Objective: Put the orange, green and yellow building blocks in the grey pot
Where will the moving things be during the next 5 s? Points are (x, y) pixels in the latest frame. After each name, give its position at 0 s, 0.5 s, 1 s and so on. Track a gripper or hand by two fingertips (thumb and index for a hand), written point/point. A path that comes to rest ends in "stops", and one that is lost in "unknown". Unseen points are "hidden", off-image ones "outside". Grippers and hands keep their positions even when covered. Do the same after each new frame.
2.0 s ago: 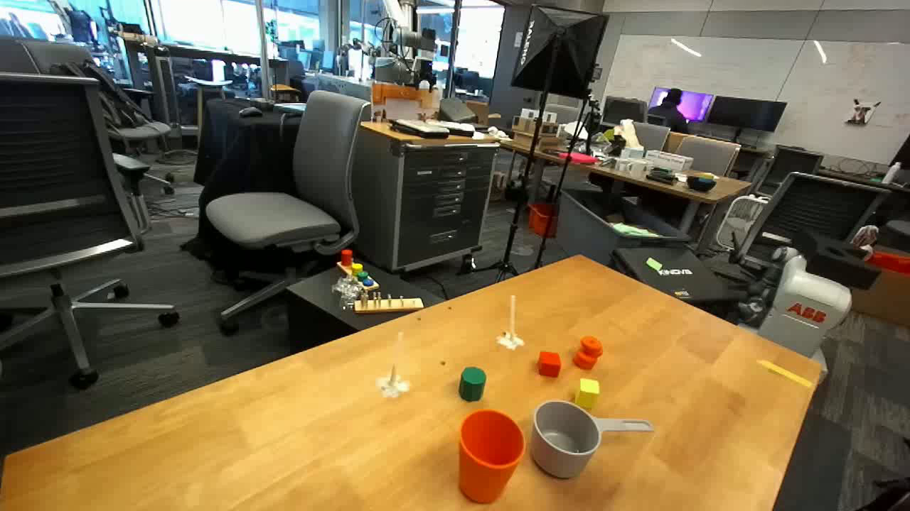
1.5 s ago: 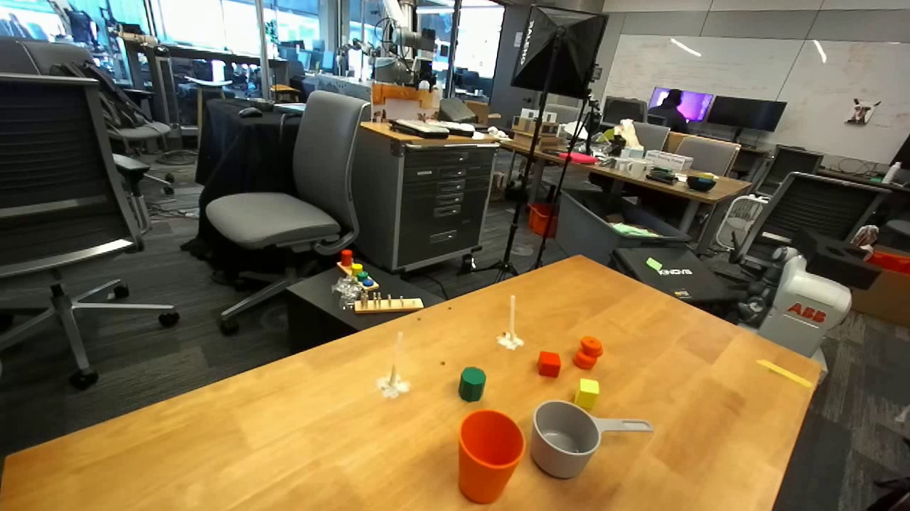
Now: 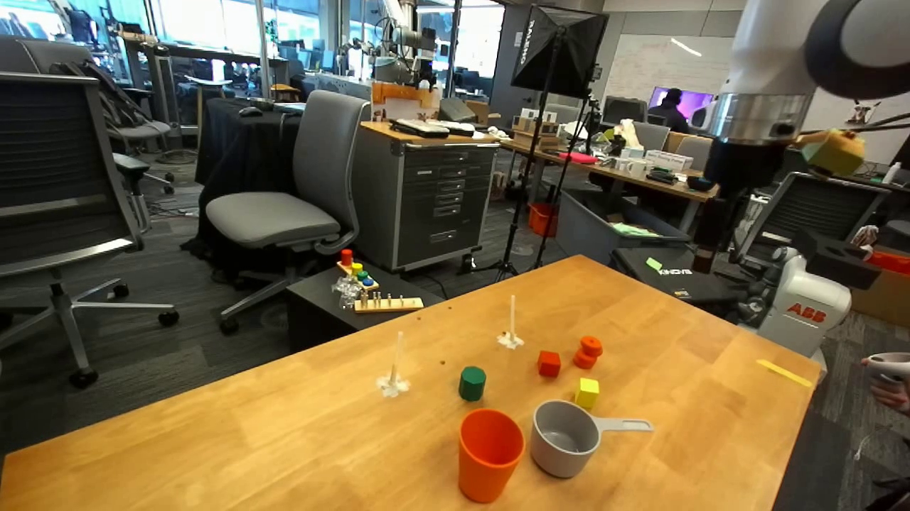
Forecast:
white VR controller: (892, 370) (868, 404) (851, 431) (861, 443) (883, 457) hidden hidden hidden hidden hidden hidden
human hand: (884, 375)/(872, 389) (857, 401)/(840, 405) (838, 424)/(817, 420) (850, 439)/(824, 432) (873, 453)/(843, 446) outside outside outside outside outside outside
gripper: (718, 250)/(702, 271) (641, 297)/(623, 321) (597, 330)/(581, 359) (589, 321)/(577, 353) (572, 332)/(568, 368) (561, 335)/(557, 372) (535, 337)/(530, 374) (533, 354)/(528, 391) (548, 345)/(544, 381) (558, 353)/(555, 389) (556, 362)/(554, 382)

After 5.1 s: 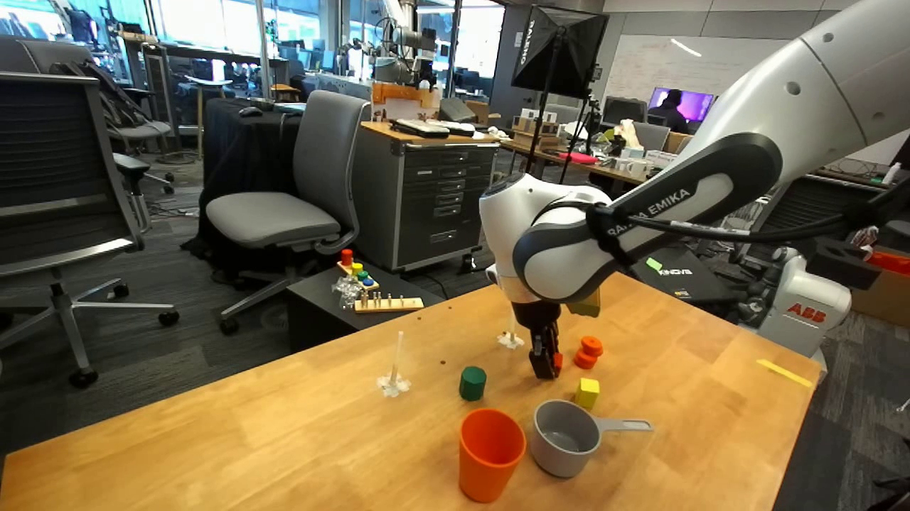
orange cube block: (550, 363) (542, 372) (525, 372) (535, 386) (563, 415) (562, 439) stops
human hand: outside outside outside outside outside outside outside (901, 287)/(889, 292) (882, 305)/(857, 301) (890, 307)/(866, 306) outside
gripper: (555, 362)/(554, 378) (549, 370)/(548, 387) (524, 374)/(523, 395) (528, 368)/(527, 391) (563, 410)/(564, 436) (594, 394)/(595, 438) (600, 358)/(598, 407) (555, 326)/(548, 369) (511, 326)/(502, 367) (481, 342)/(471, 384) (475, 357)/(463, 397)

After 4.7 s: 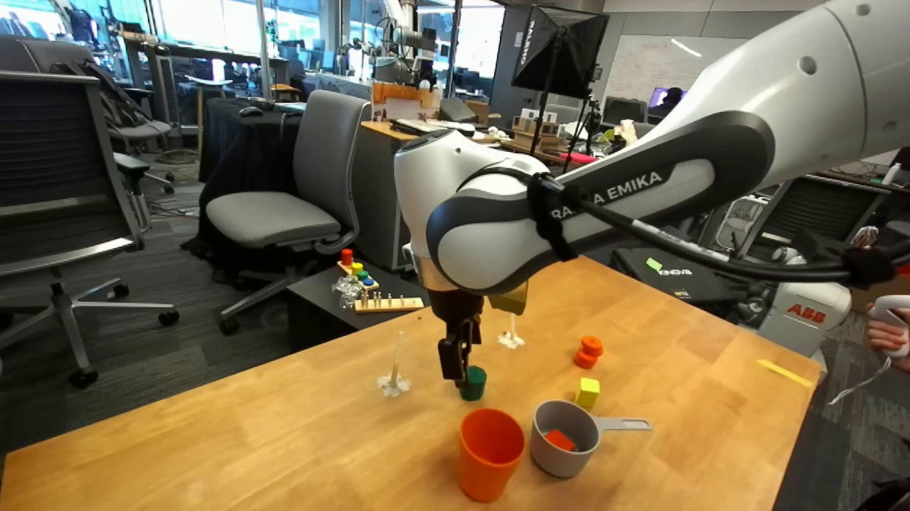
green cylinder block: (472, 383) (472, 378) (472, 374) (479, 375) (499, 390) (518, 404) (554, 422) (594, 423) (580, 417) (562, 422) (563, 422)
orange plastic cup: (491, 454) (491, 454) (491, 454) (492, 456) (496, 459) (500, 463) (504, 467) stops
gripper: (476, 343)/(465, 384) (476, 364)/(464, 403) (474, 381)/(467, 398) (470, 351)/(462, 366) (477, 353)/(470, 370) (504, 398)/(498, 419) (547, 416)/(543, 440) (589, 421)/(589, 448) (592, 394)/(592, 420) (595, 369)/(594, 420) (613, 347)/(608, 391)

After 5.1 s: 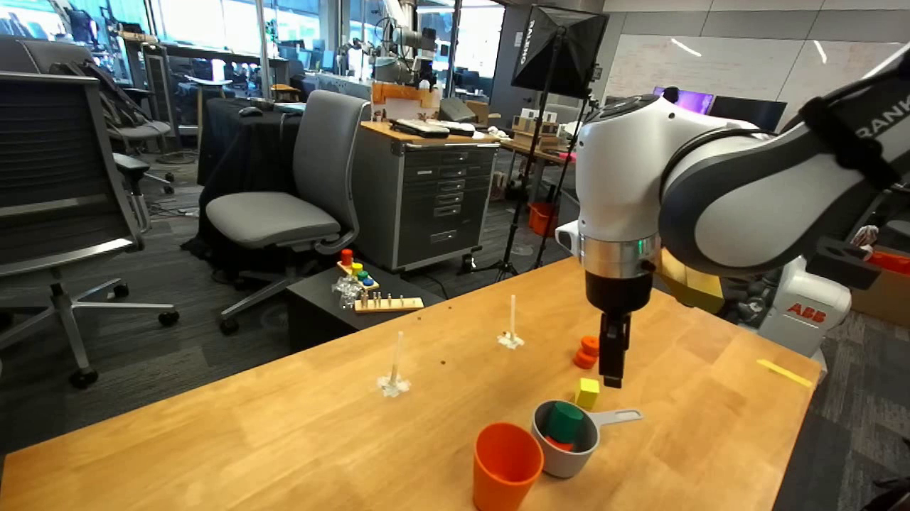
yellow cube block: (587, 393) (587, 393) (587, 393) (587, 393) (587, 393) (587, 393) (587, 393) (587, 393) (583, 388) (573, 377) (563, 365)
gripper: (617, 341)/(612, 384) (617, 324)/(614, 367) (590, 332)/(589, 373) (569, 351)/(570, 391) (561, 366)/(562, 406) (568, 368)/(568, 407) (578, 372)/(577, 410) (588, 391)/(588, 410) (587, 392)/(586, 406) (568, 367)/(567, 380) (558, 359)/(557, 374)

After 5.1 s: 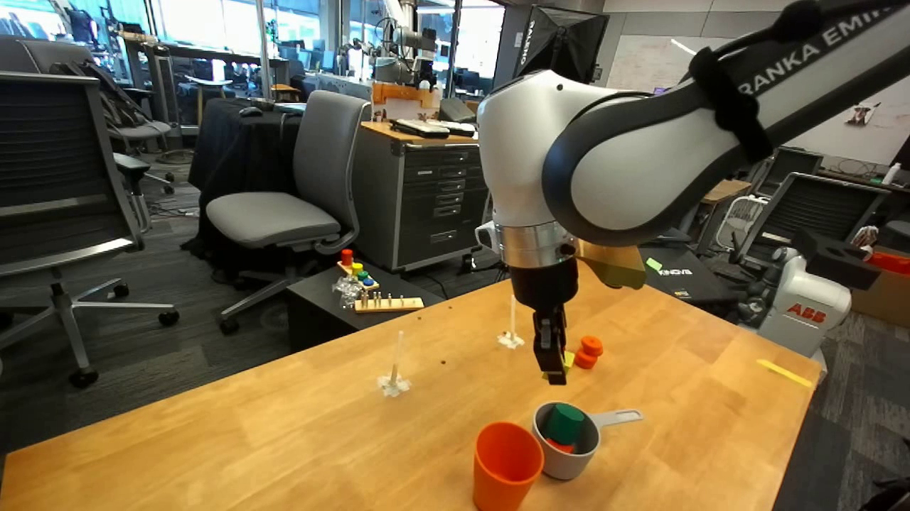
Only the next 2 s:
yellow cube block: (560, 362) (560, 382) (559, 402) (562, 420) (564, 439)
gripper: (559, 364)/(558, 380) (562, 384)/(562, 402) (558, 402)/(559, 421) (555, 412)/(555, 432) (558, 396)/(559, 446)

